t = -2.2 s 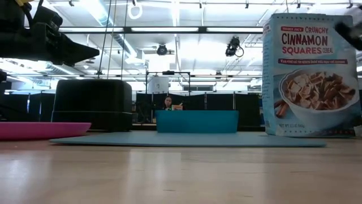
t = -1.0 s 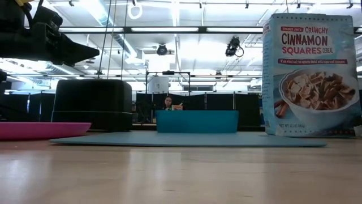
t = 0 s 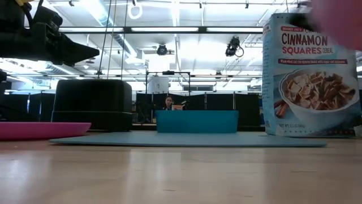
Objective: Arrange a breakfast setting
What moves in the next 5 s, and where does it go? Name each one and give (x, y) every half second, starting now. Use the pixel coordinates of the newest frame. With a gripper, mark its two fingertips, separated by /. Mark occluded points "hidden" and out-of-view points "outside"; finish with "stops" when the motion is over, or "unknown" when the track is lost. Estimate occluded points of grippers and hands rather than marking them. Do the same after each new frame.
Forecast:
pink bowl: (348, 18) (251, 69) (189, 104) (184, 111) (182, 115) stops
cinnamon squares cereal box: (310, 75) (307, 77) (305, 79) (306, 78) (307, 75) (310, 74) (310, 74) (310, 74) (310, 74) (311, 72) (313, 69)
robot's left gripper: (99, 54)/(99, 53) (99, 54)/(99, 53) (99, 54)/(99, 53) (99, 53)/(99, 53) (99, 53)/(99, 53) (99, 53)/(99, 53) (99, 53)/(99, 53) (99, 53)/(99, 53) (97, 26)/(96, 25) outside outside
robot's right gripper: (329, 25)/(328, 27) (195, 48)/(195, 49) (190, 104)/(190, 105) (182, 102)/(183, 102) (186, 102)/(187, 103) (196, 44)/(196, 48) outside (274, 3)/(263, 13) outside/(292, 3) (310, 36)/(300, 41) (304, 28)/(304, 29)

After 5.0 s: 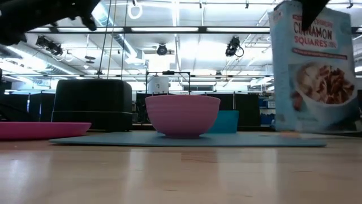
pink bowl: (183, 115) (183, 115) (182, 115) (182, 115) (182, 115) (181, 115) (176, 115) (168, 115) stops
cinnamon squares cereal box: (313, 69) (309, 60) (282, 61) (274, 63) (275, 63) (276, 63) (271, 63) (262, 41) (243, 10) (216, 0) hidden
robot's left gripper: outside (161, 8)/(161, 5) (179, 7)/outside (199, 21)/(205, 11) (215, 32)/(224, 22) (232, 47)/(246, 38) (246, 42)/(256, 36) (247, 22)/(248, 22) outside outside outside
robot's right gripper: (304, 28)/(304, 29) (298, 7)/(298, 7) (270, 7)/(268, 7) outside outside outside outside outside outside outside outside

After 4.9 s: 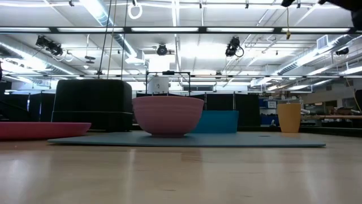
cinnamon squares cereal box: hidden hidden hidden hidden hidden (266, 0) (258, 6) (250, 33) (235, 36) (221, 34) (215, 32)
robot's left gripper: outside outside outside outside outside (173, 4)/outside (130, 52)/(133, 49) (130, 79)/(133, 80) (128, 82)/(130, 83) (123, 83)/(124, 86) (111, 76)/(112, 77)
robot's right gripper: outside outside outside outside outside outside (292, 5)/(284, 14) (285, 19)/(278, 26) (268, 18)/(262, 23) (254, 17)/(248, 21) (250, 12)/(244, 16)

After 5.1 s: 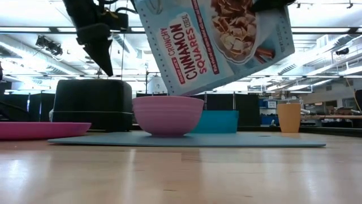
pink bowl: (168, 115) (168, 115) (168, 115) (168, 115) (171, 115) (177, 115) stops
cinnamon squares cereal box: (214, 32) (217, 37) (217, 36) (217, 35) (218, 34) (221, 34) (219, 35) (218, 37) (216, 38) (214, 35) (217, 39)
robot's left gripper: (110, 74)/(111, 75) (107, 73)/(107, 74) (107, 70)/(108, 70) (106, 87)/(108, 88) (129, 106)/(132, 107) (145, 97)/(149, 99) (134, 72)/(138, 71) (130, 53)/(133, 51) stops
robot's right gripper: (250, 10)/(243, 14) (251, 12)/(245, 16) (251, 10)/(244, 14) (253, 11)/(246, 15) (254, 10)/(247, 13) (257, 9)/(250, 13) (254, 10)/(248, 14) (251, 10)/(244, 14) (251, 13)/(244, 17) (249, 9)/(242, 13) (250, 12)/(244, 16)

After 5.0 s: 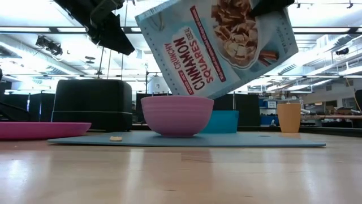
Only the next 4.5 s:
cinnamon squares cereal box: (217, 39) (219, 35) (219, 33) (212, 34) (205, 36) (204, 35) (207, 34) (211, 34) (207, 28) (206, 33)
robot's left gripper: (130, 54)/(134, 51) (130, 54)/(133, 51) (130, 54)/(133, 51) (130, 54)/(132, 52) (123, 48)/(125, 45) (123, 48)/(125, 45) (122, 49)/(125, 46) (122, 49)/(125, 46) (122, 48)/(125, 45) (124, 47)/(126, 43)
robot's right gripper: (250, 14)/(244, 18) (254, 11)/(247, 15) (256, 4)/(249, 9) (245, 4)/(238, 8) (238, 8)/(230, 11) (241, 2)/(233, 6) (244, 2)/(235, 7) (248, 3)/(240, 7) outside/(238, 2) outside/(234, 3)

